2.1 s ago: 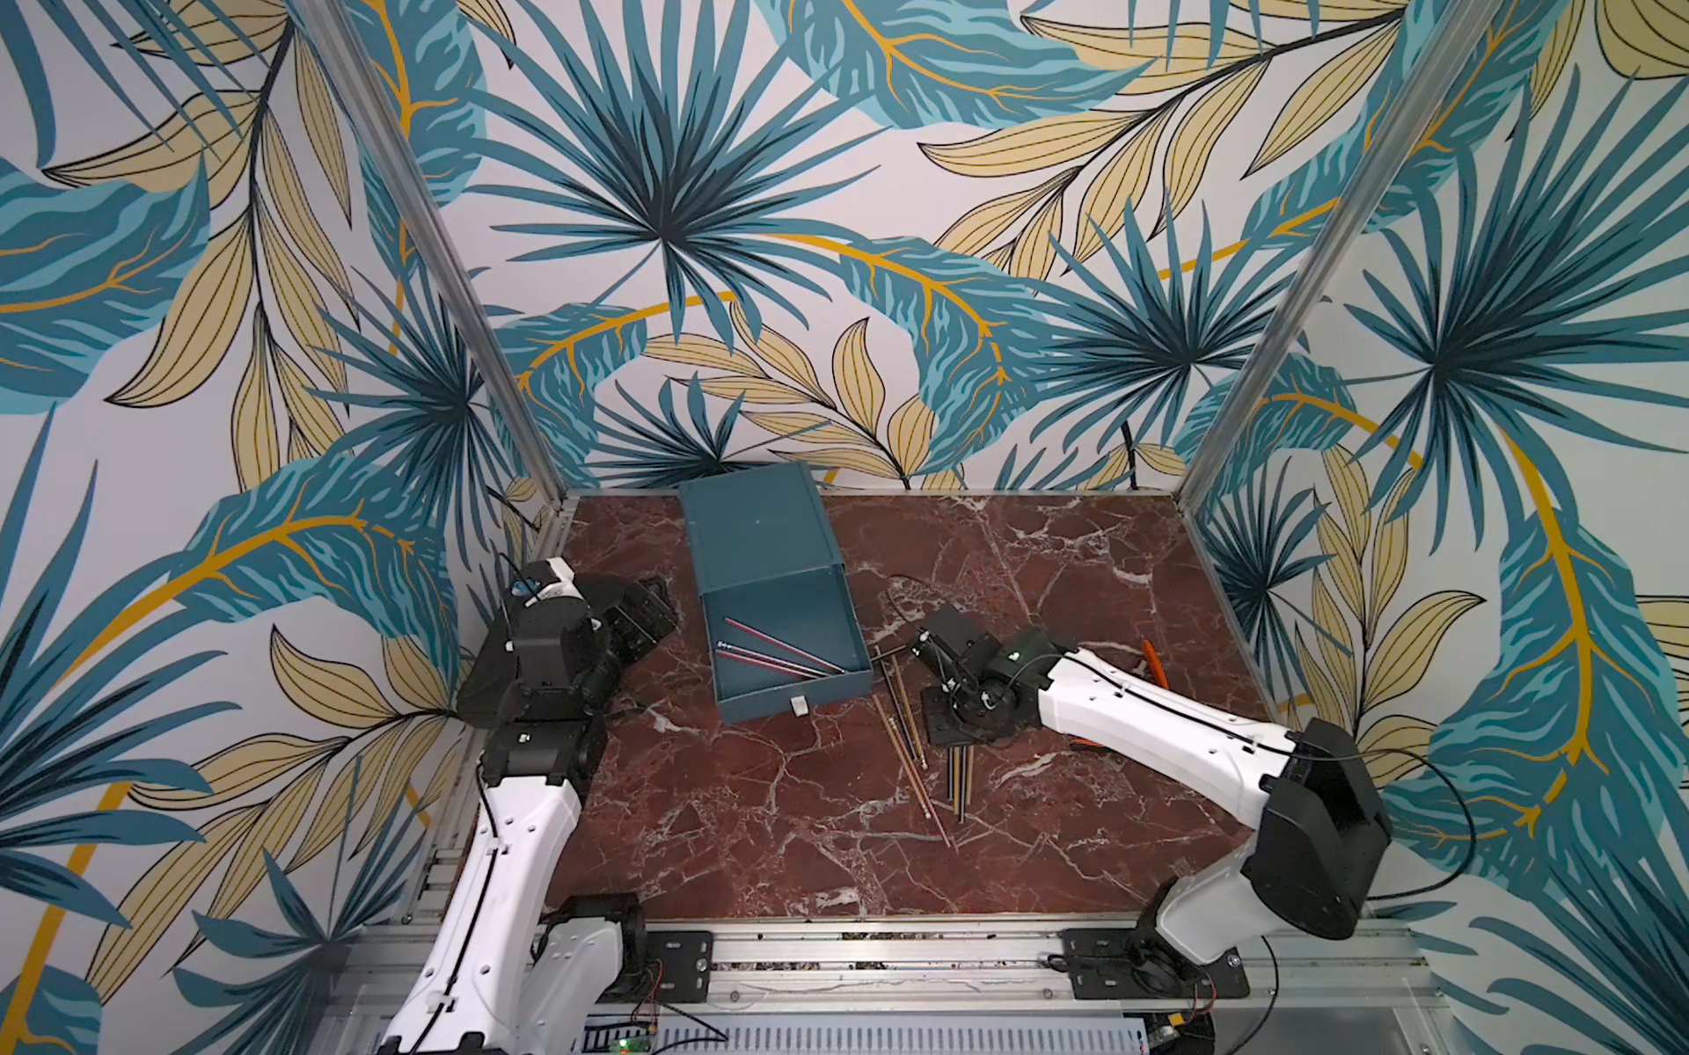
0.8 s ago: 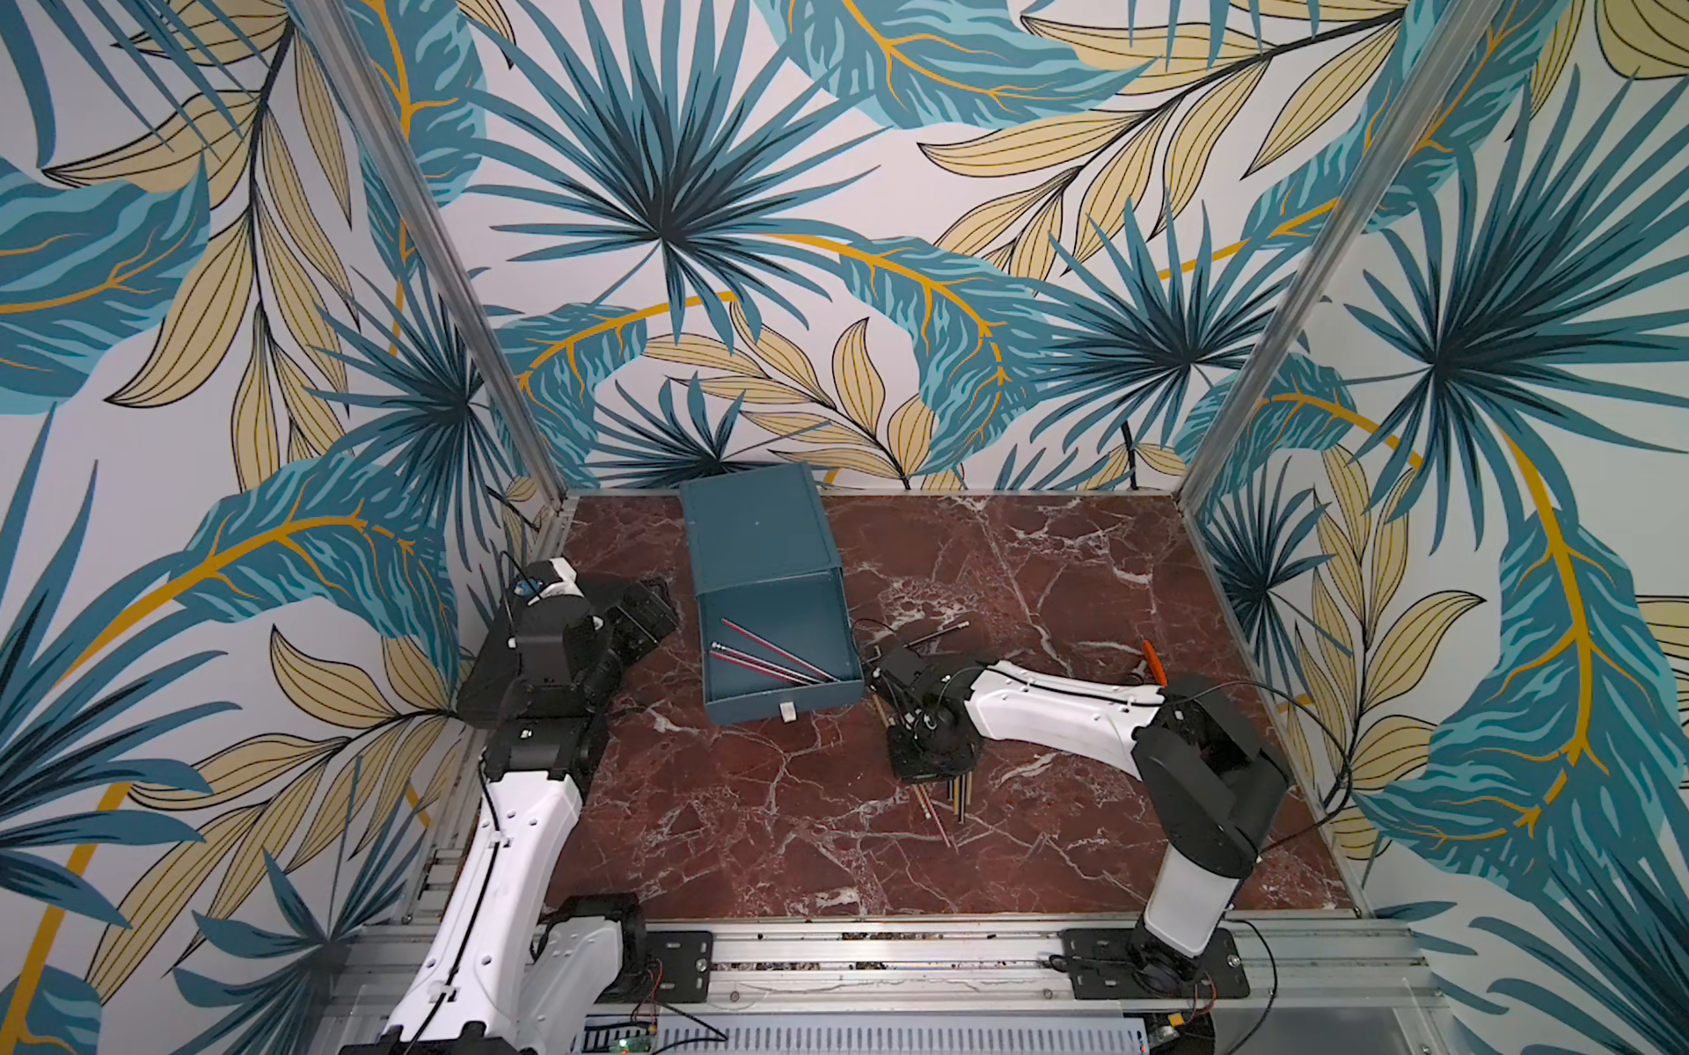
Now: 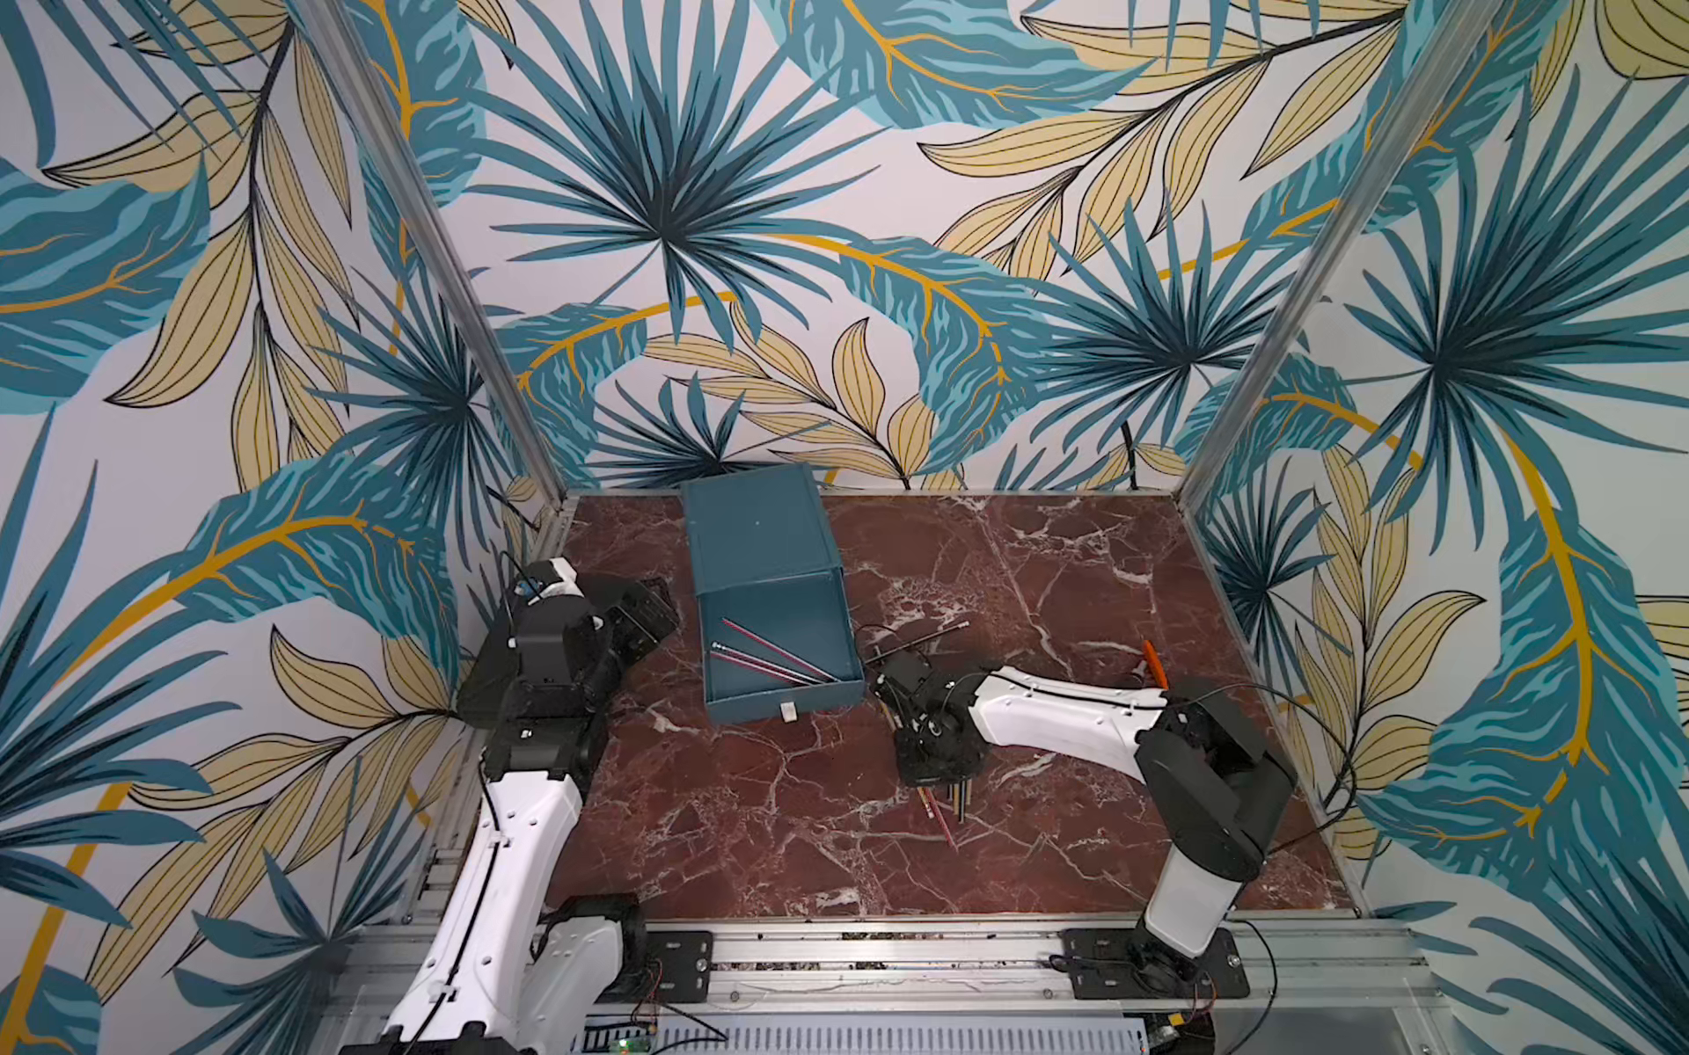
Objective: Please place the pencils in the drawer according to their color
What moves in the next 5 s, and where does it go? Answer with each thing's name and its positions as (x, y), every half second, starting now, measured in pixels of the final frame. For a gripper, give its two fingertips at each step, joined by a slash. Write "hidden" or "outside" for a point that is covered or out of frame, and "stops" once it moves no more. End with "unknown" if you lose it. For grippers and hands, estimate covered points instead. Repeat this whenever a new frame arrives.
red pencil: (926, 778) (931, 778) (929, 776) (926, 763) (904, 689) (880, 611) (840, 584) (791, 601) (782, 629) (776, 651) (776, 651)
robot's left gripper: (607, 622)/(661, 582) (607, 622)/(661, 582) (606, 622)/(660, 581) (606, 621)/(660, 581) (605, 621)/(660, 581) (606, 620)/(660, 579) (603, 619)/(657, 579) (599, 621)/(654, 582) (590, 619)/(649, 582) (597, 617)/(660, 588) (626, 620)/(694, 607)
robot's right gripper: (920, 778)/(928, 777) (927, 780)/(937, 779) (930, 779)/(935, 778) (926, 763)/(930, 762) (942, 698)/(947, 697) (909, 612)/(913, 610) (822, 575)/(826, 573) (788, 610)/(791, 607) (779, 629)/(785, 623) (774, 627)/(788, 612) (806, 601)/(856, 568)

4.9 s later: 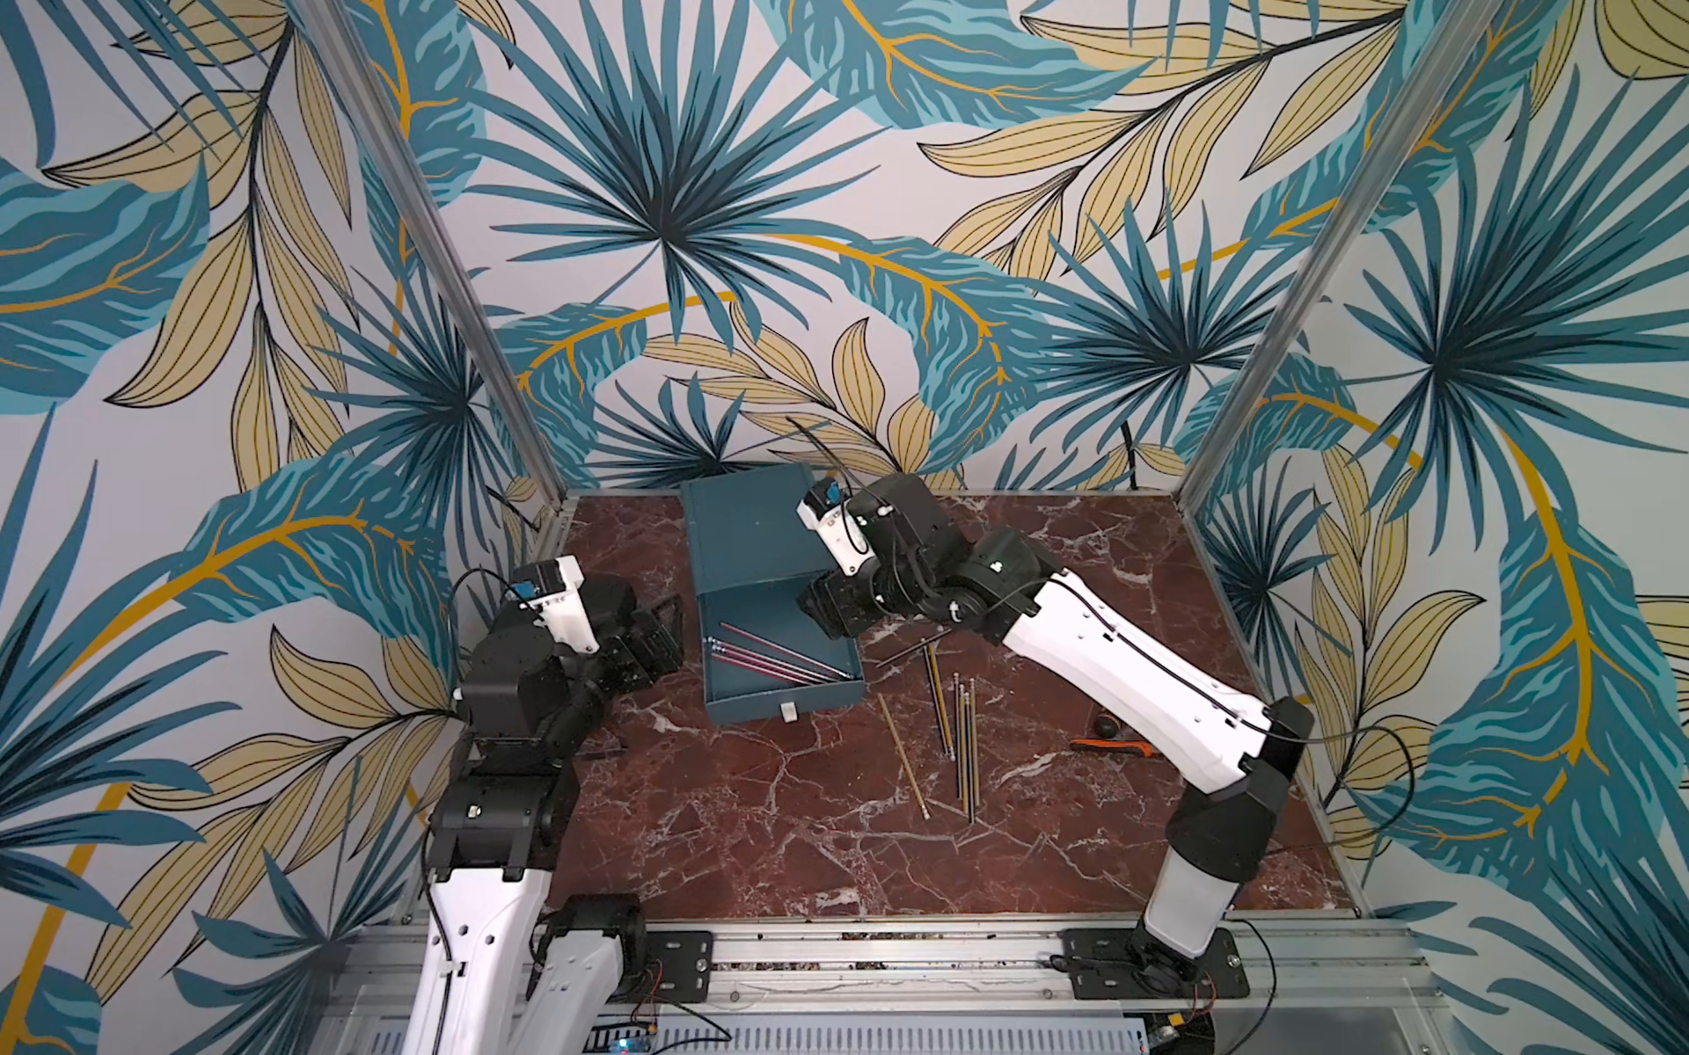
red pencil: (776, 651) (776, 651) (776, 651) (776, 651) (776, 643) (775, 621) (771, 607) hidden hidden hidden hidden
teal upper drawer: (778, 651) (778, 651) (778, 651) (778, 650) (778, 639) (775, 613) (773, 586) (771, 578) (771, 578) (769, 573) (767, 562)
robot's left gripper: (615, 617)/(682, 600) (692, 661)/(754, 665) (778, 723)/(828, 743) (783, 723)/(822, 738) (787, 690)/(824, 702) (780, 662)/(818, 672) (769, 620)/(810, 629) (753, 593)/(795, 597) (754, 589)/(796, 593) (760, 620)/(798, 624) (756, 627)/(788, 629)
robot's right gripper: (800, 603)/(840, 574) (871, 594)/(943, 568) (945, 581)/(1025, 577) (942, 585)/(1022, 582) (940, 587)/(1019, 583) (930, 593)/(1008, 587) (926, 596)/(1004, 589) (921, 597)/(997, 594) (908, 603)/(982, 601) (889, 621)/(959, 616) (883, 621)/(947, 620)

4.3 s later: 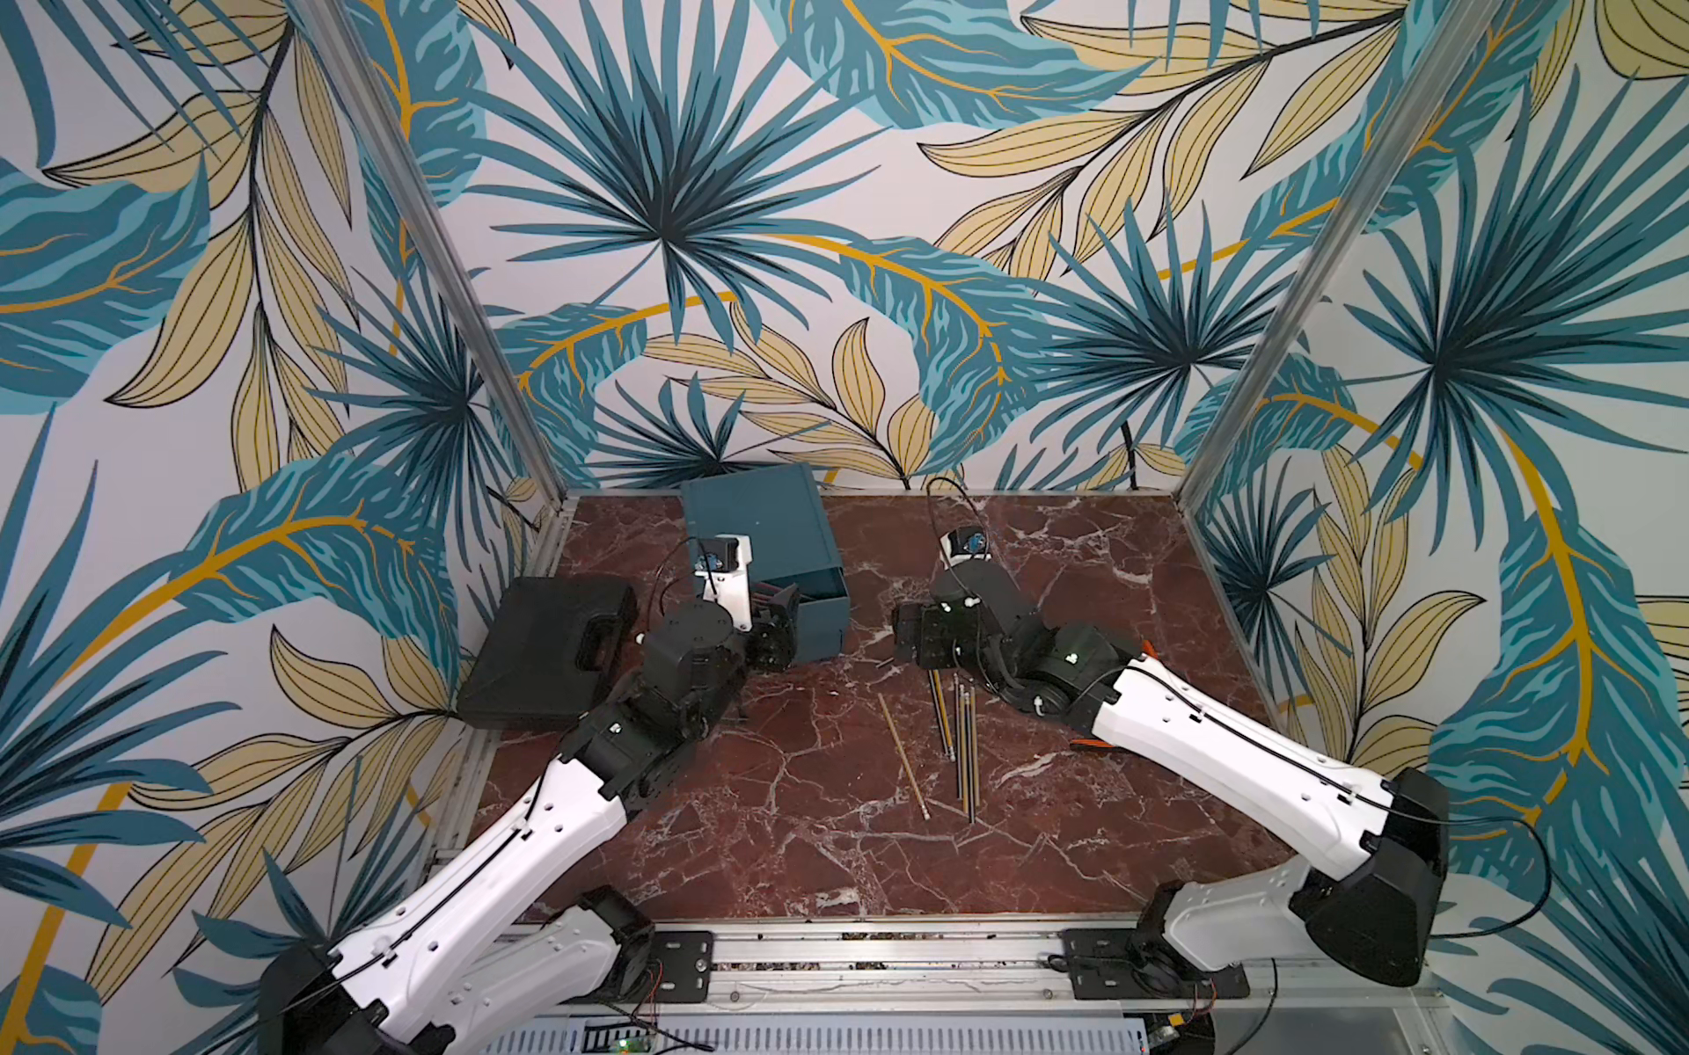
teal upper drawer: (771, 578) (768, 566) (765, 555) stops
teal lower drawer: (768, 580) (768, 579) (768, 578) (768, 578) (768, 578) (768, 578) (768, 575) (768, 575) (776, 604) (789, 649) (789, 662)
robot's left gripper: (754, 587)/(798, 591) (759, 644)/(793, 647) (750, 600)/(781, 600) (755, 595)/(787, 593) (710, 611)/(766, 602) (655, 626)/(728, 607) stops
robot's right gripper: (894, 616)/(964, 611) (888, 622)/(957, 617) (865, 631)/(919, 634) (820, 650)/(850, 658) (787, 646)/(810, 654) (769, 635)/(790, 643) (772, 629)/(781, 632) (779, 633)/(779, 633) (789, 660)/(790, 660) (803, 698)/(804, 698) (807, 718)/(809, 719)

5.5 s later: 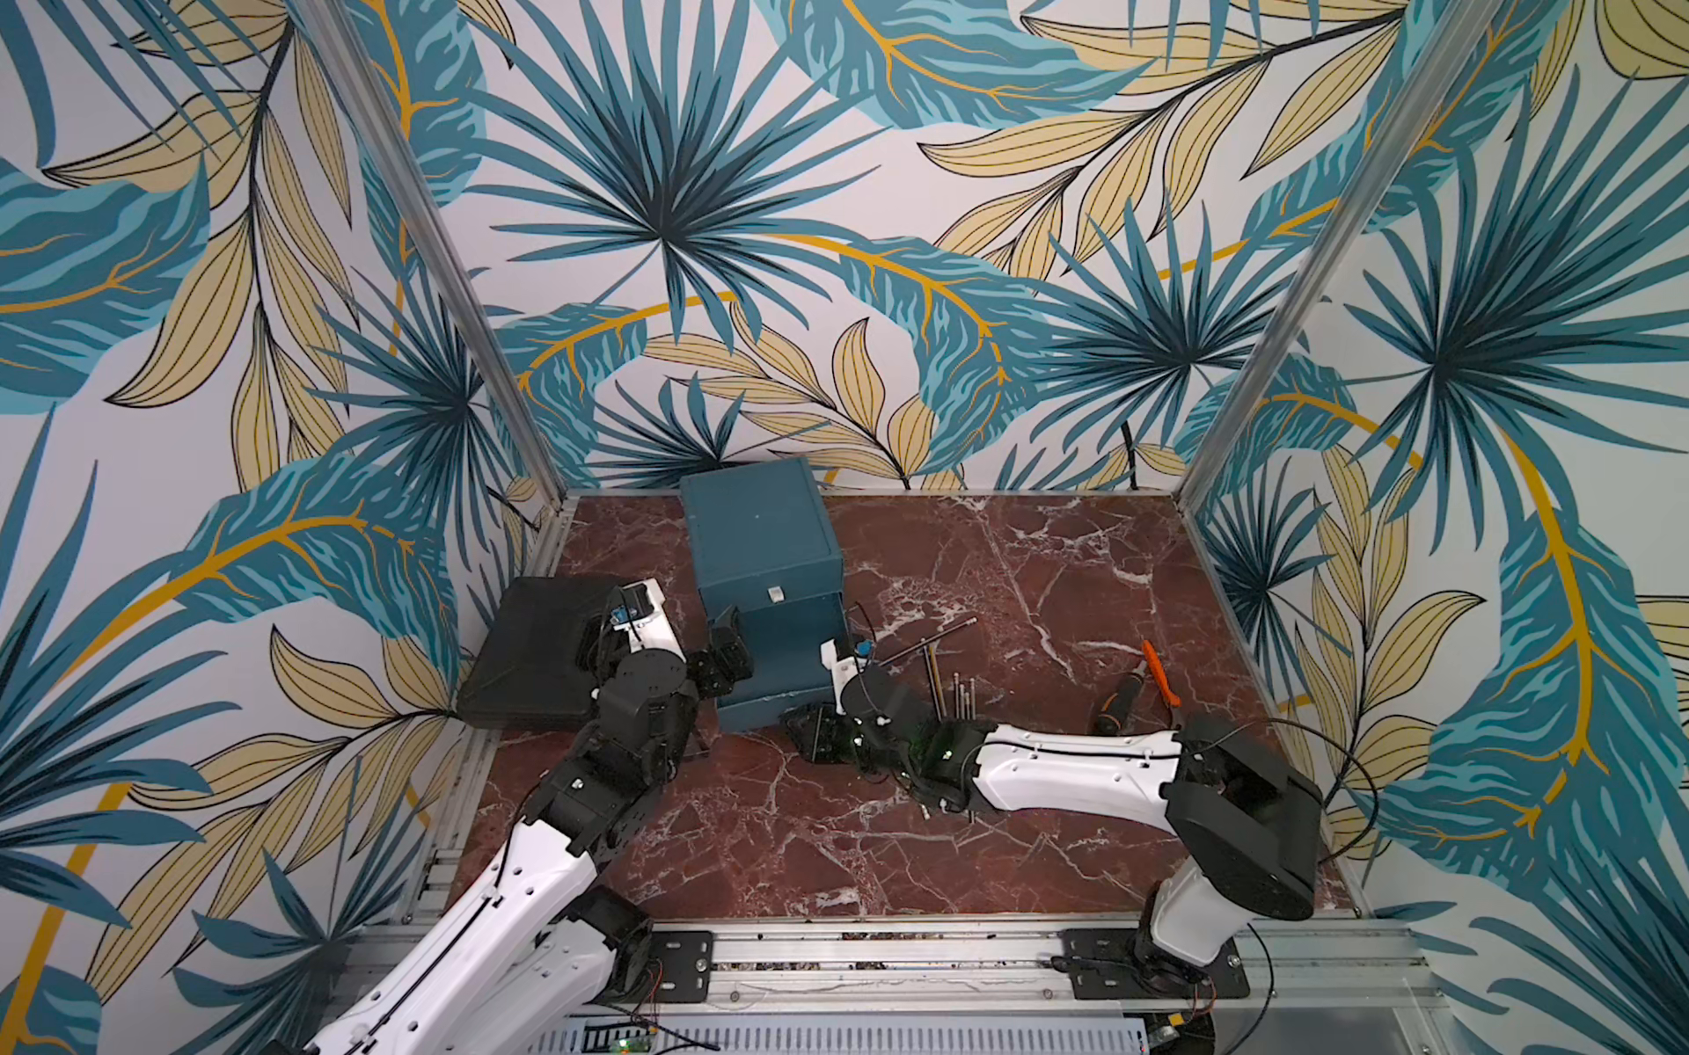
robot's right gripper: (779, 721)/(791, 722) (801, 737)/(825, 736) (897, 709)/(929, 711) (986, 710)/(1012, 713) (984, 736)/(1003, 737) (976, 741)/(991, 741) (971, 739)/(984, 740) (967, 737)/(979, 738) (968, 741)/(980, 741) (975, 741)/(980, 741) (983, 739)/(988, 739)

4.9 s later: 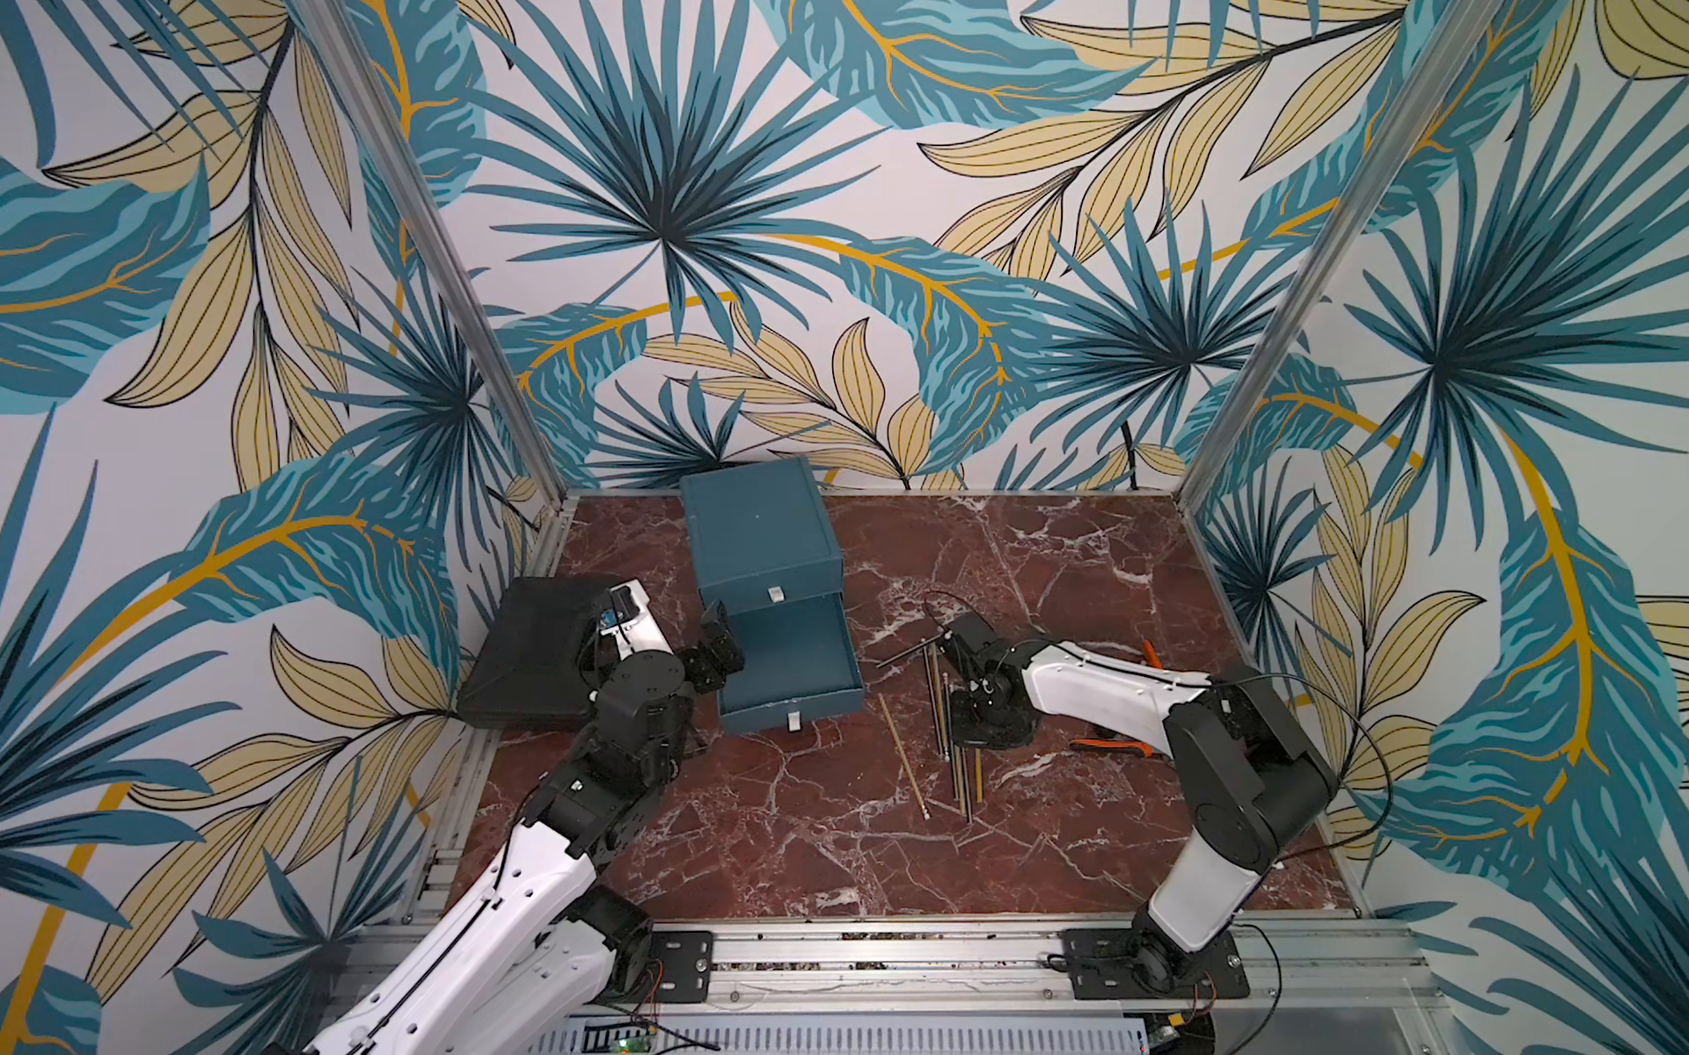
yellow pencil: (976, 733) (937, 668) (876, 617) (800, 625) (776, 647) (781, 675) stops
robot's left gripper: (648, 629)/(720, 605) (647, 637)/(718, 612) (630, 654)/(697, 620) (614, 663)/(679, 624) stops
robot's right gripper: (976, 740)/(980, 740) (977, 681)/(982, 681) (874, 618)/(878, 616) (787, 633)/(790, 630) (777, 652)/(779, 648) (778, 657)/(787, 641) (792, 635)/(805, 621) (876, 663)/(894, 655) (898, 729)/(915, 724) (901, 759)/(918, 754) (904, 769)/(916, 765)

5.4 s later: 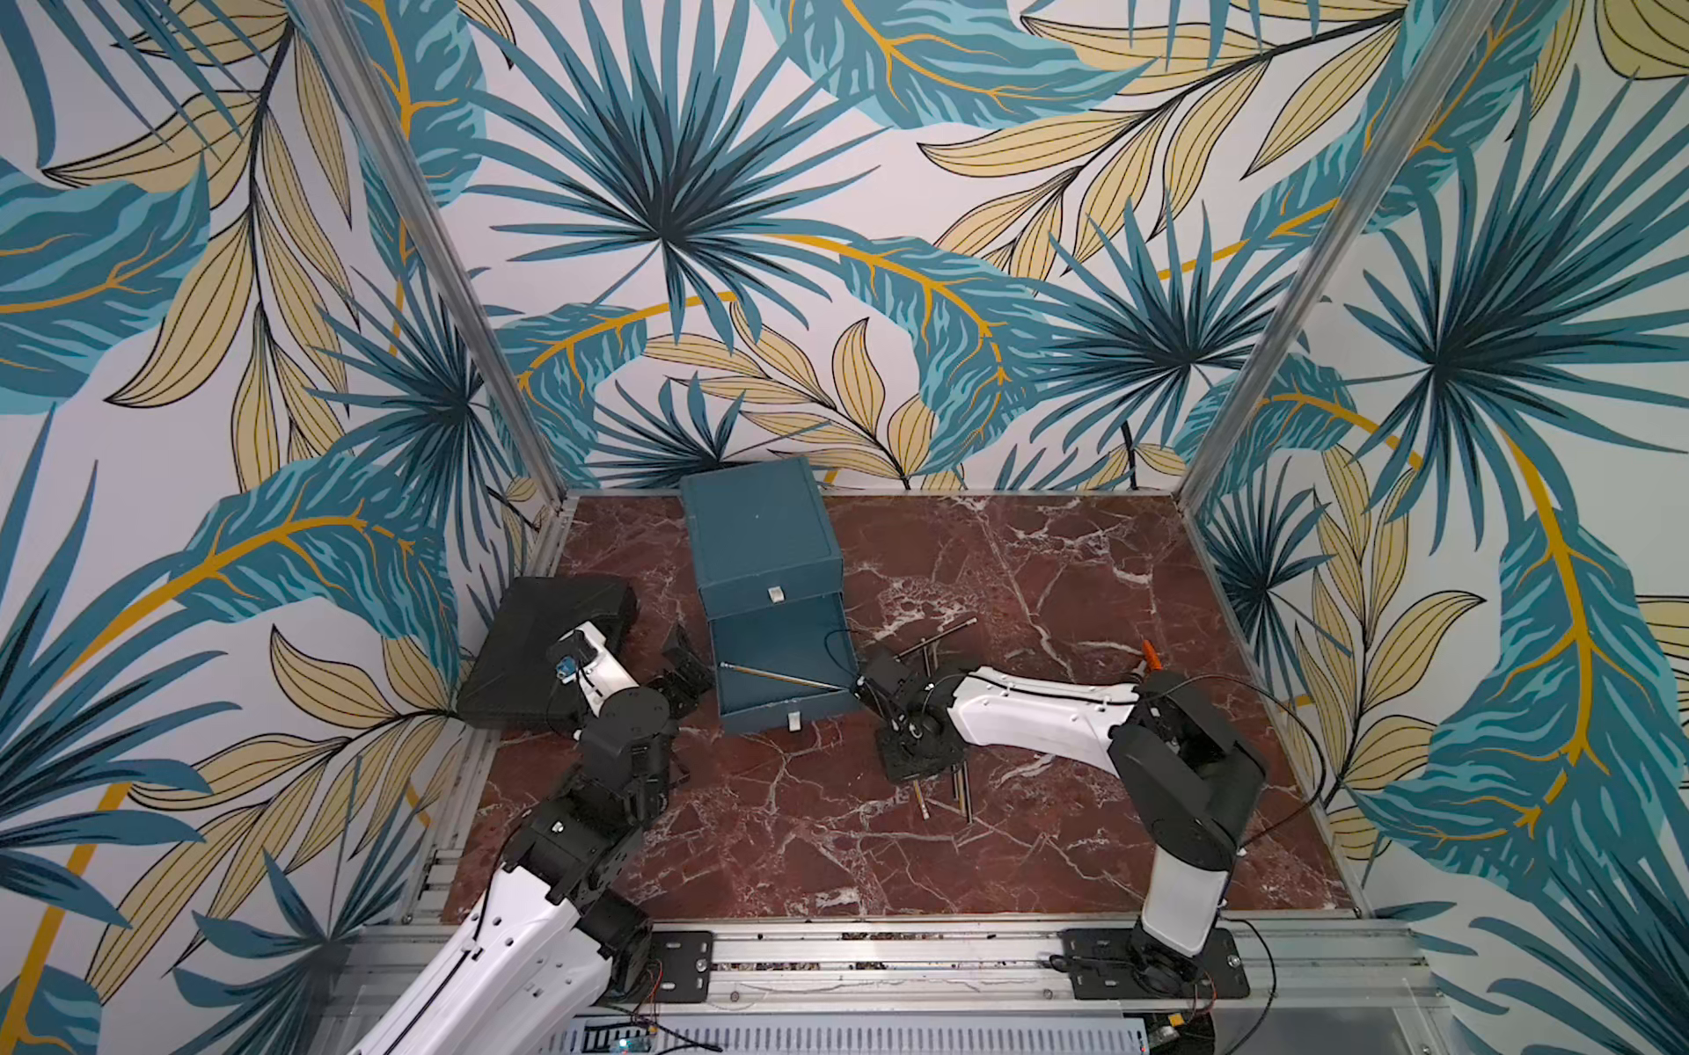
yellow pencil: (903, 754) (910, 738) (903, 691) (885, 639) (829, 619) (791, 616) (776, 625) (779, 636) (785, 646) (786, 670) (786, 670)
robot's left gripper: (612, 666)/(679, 628) (612, 666)/(679, 628) (614, 667)/(681, 629) (637, 688)/(705, 657) (673, 704)/(727, 672) (708, 703)/(754, 675) (723, 699)/(763, 672) (715, 698)/(757, 671) (697, 700)/(744, 672) (674, 693)/(727, 664) (654, 685)/(711, 653)
robot's right gripper: (907, 766)/(912, 765) (916, 753)/(920, 752) (922, 710)/(926, 708) (892, 661)/(896, 659) (833, 638)/(836, 635) (792, 634)/(795, 631) (787, 640)/(790, 636) (796, 654)/(798, 650) (801, 655)/(806, 645) (804, 654)/(810, 643) (834, 620)/(848, 607)

